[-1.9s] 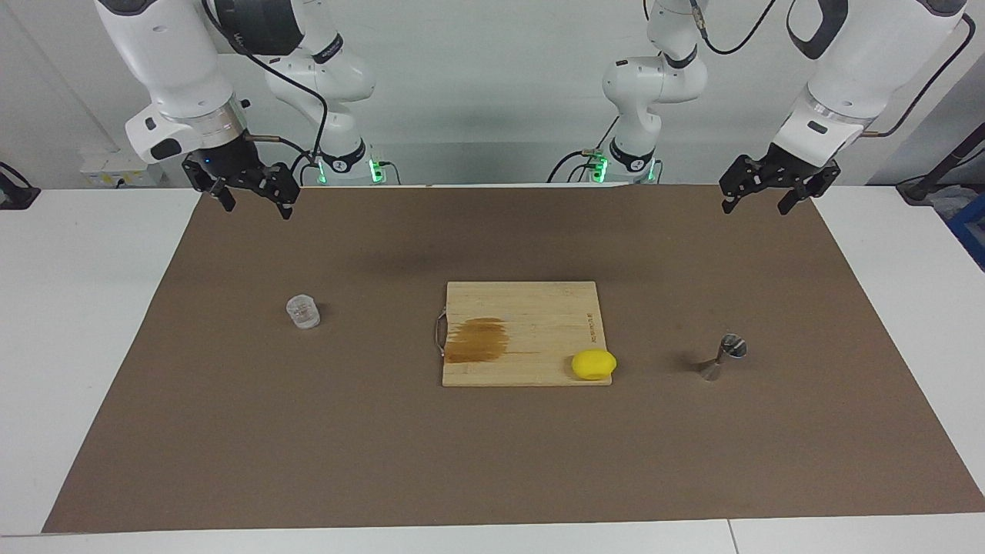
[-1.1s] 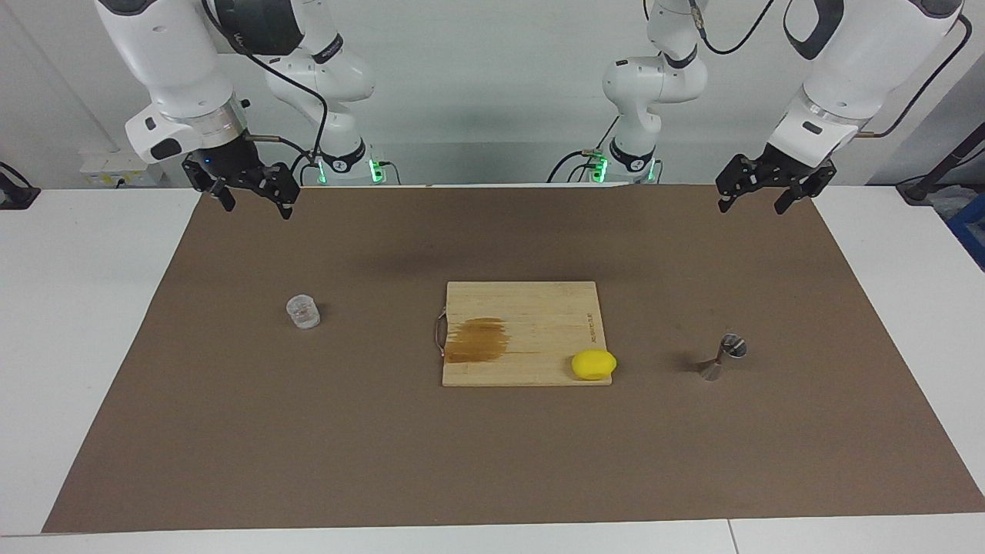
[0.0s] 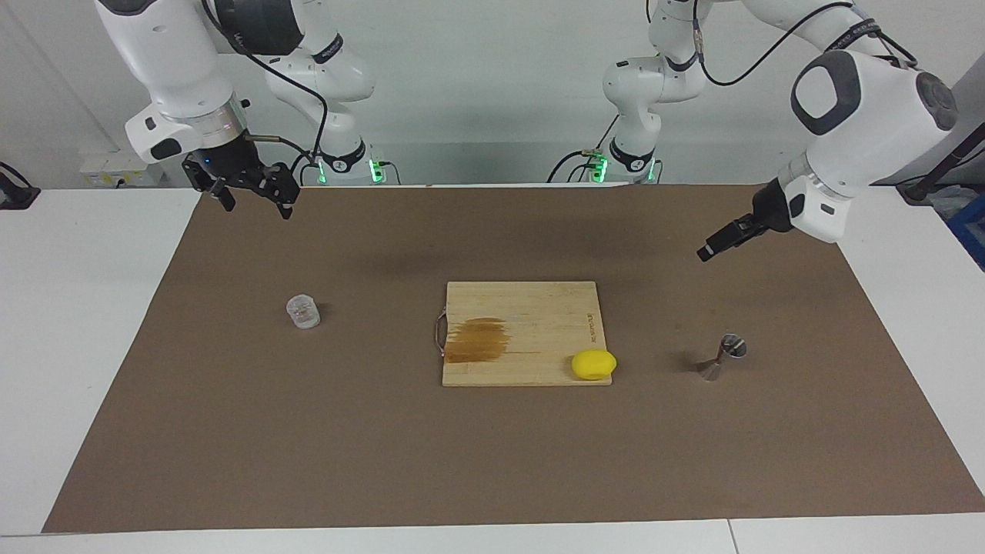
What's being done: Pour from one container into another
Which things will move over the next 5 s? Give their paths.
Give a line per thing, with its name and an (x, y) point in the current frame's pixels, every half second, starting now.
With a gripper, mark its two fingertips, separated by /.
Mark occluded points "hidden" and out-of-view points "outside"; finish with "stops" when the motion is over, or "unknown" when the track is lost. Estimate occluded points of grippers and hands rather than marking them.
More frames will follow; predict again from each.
robot's left gripper: (705, 256)/(734, 243) (762, 286)/(759, 255) (774, 321)/(745, 282) (780, 338)/(742, 303) (771, 346)/(732, 312) (763, 351)/(724, 318) (753, 354)/(715, 323) (750, 357)/(713, 328) (749, 358)/(714, 330) (749, 360)/(714, 334) (744, 360)/(716, 339)

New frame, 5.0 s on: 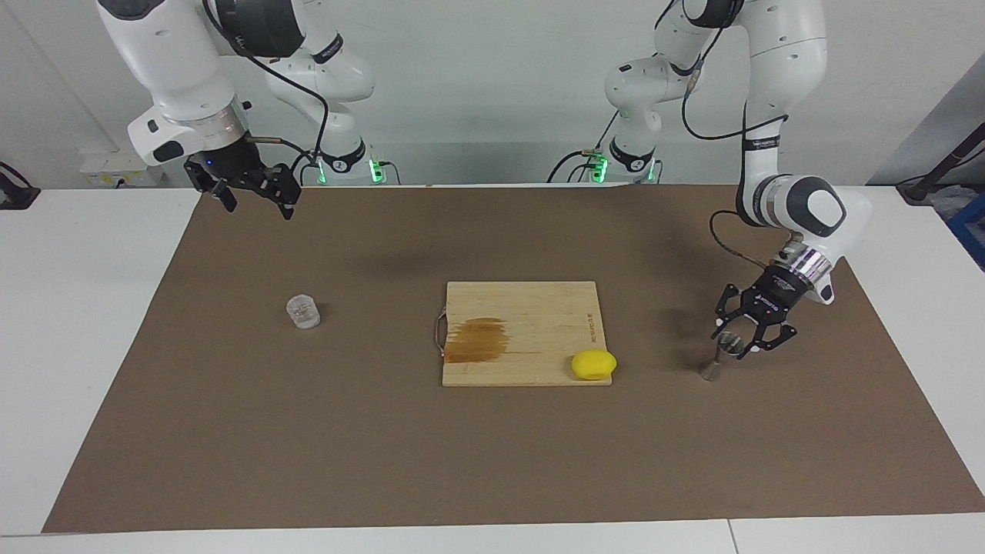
metal jigger: (720, 357) (702, 349) (666, 338) (597, 325) (531, 313) (489, 314) (472, 320) stops
robot's left gripper: (743, 359)/(717, 340) (735, 357)/(714, 341) (696, 341)/(678, 321) (626, 318)/(611, 297) (539, 316)/(524, 296) (495, 323)/(481, 304) (478, 325)/(464, 306) (477, 325)/(463, 306) (476, 324)/(464, 306) (484, 328)/(463, 298) (485, 324)/(460, 289)
robot's right gripper: (235, 207)/(288, 215) (235, 207)/(287, 215) (234, 207)/(287, 215) (234, 207)/(286, 215) (238, 210)/(284, 223) (243, 210)/(270, 235) (251, 248)/(260, 281) (263, 285)/(263, 323) (274, 295)/(269, 332) (283, 292)/(281, 327) (288, 297)/(286, 331)

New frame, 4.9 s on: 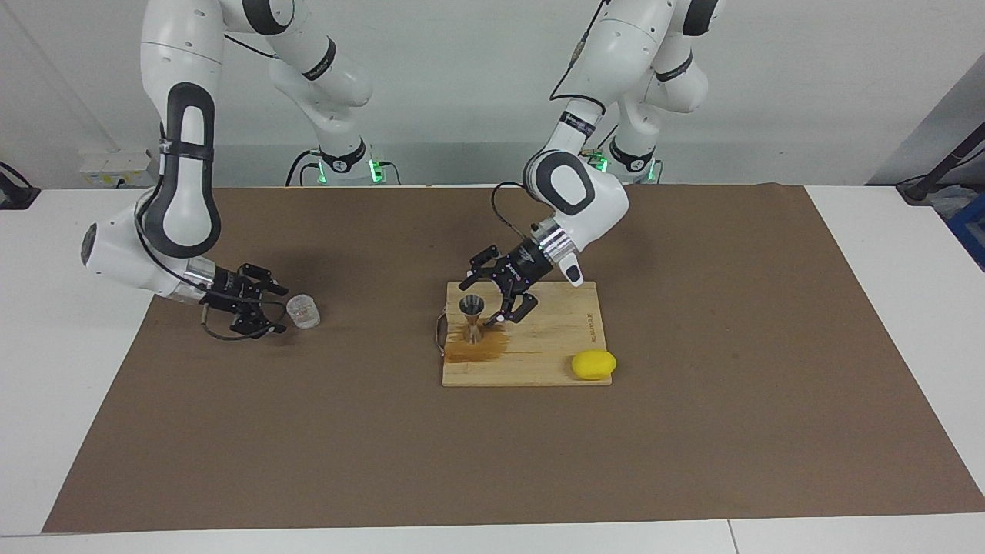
small clear glass: (303, 311) (303, 311) (304, 309) (305, 308) (325, 309) (358, 311) (395, 309) (427, 305) (442, 305) stops
robot's left gripper: (485, 326)/(461, 292) (478, 309)/(458, 274) (506, 308)/(502, 276) (543, 311)/(560, 290) (619, 300)/(645, 284) (704, 287)/(737, 275) (740, 257)/(785, 252) (720, 206)/(772, 206) stops
robot's right gripper: (287, 295)/(285, 329) (301, 297)/(297, 332) (306, 298)/(305, 328) (310, 305)/(308, 324) (324, 304)/(321, 325) (359, 308)/(354, 331) (396, 308)/(391, 330) (426, 303)/(423, 325) (433, 305)/(433, 326) (434, 306)/(437, 326) (435, 307)/(441, 326)

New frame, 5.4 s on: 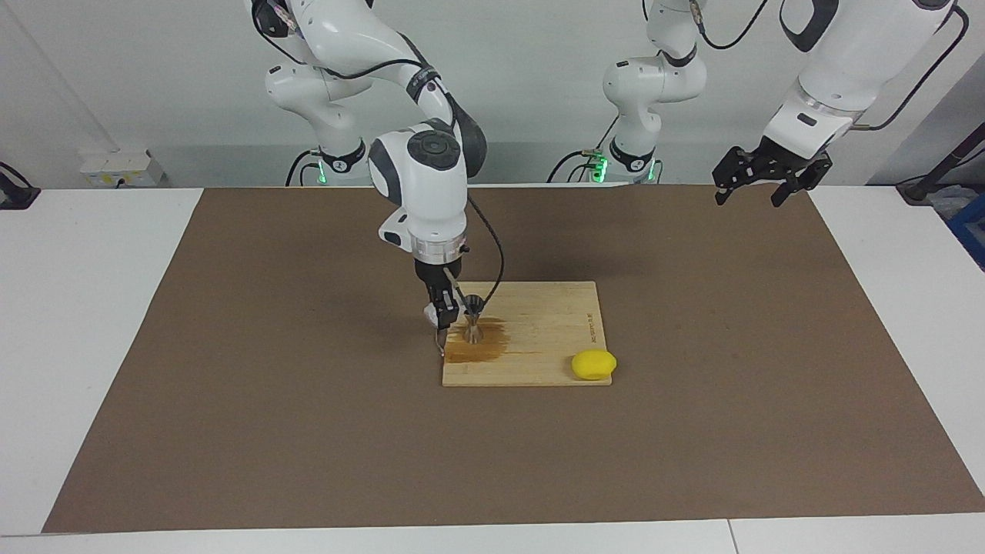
small clear glass: (440, 309) (441, 309) (437, 306) (443, 303) (443, 302) (440, 302) (433, 303) (420, 310) (368, 321) (331, 325) (318, 324)
robot's right gripper: (436, 308)/(443, 326) (437, 306)/(445, 324) (432, 302)/(440, 321) (437, 298)/(447, 317) (440, 297)/(450, 315) (436, 297)/(446, 315) (428, 300)/(434, 320) (408, 310)/(410, 331) (361, 324)/(359, 346) (326, 322)/(324, 342) (314, 321)/(312, 340)

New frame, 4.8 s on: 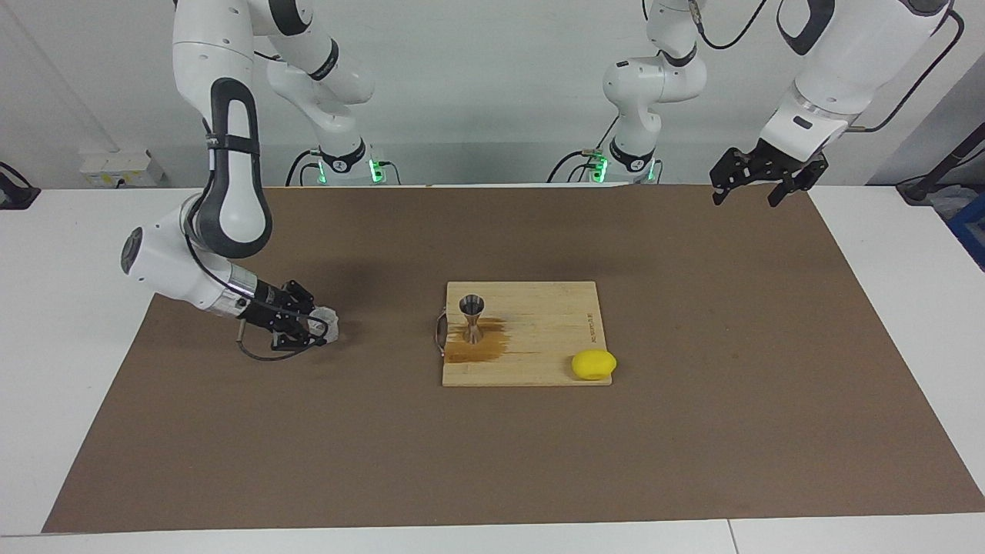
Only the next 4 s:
robot's right gripper: (316, 322)/(314, 341) (314, 319)/(311, 342) (285, 308)/(284, 341) (272, 280)/(290, 308) (312, 275)/(349, 290) (284, 246)/(331, 254) (241, 212)/(292, 219) stops

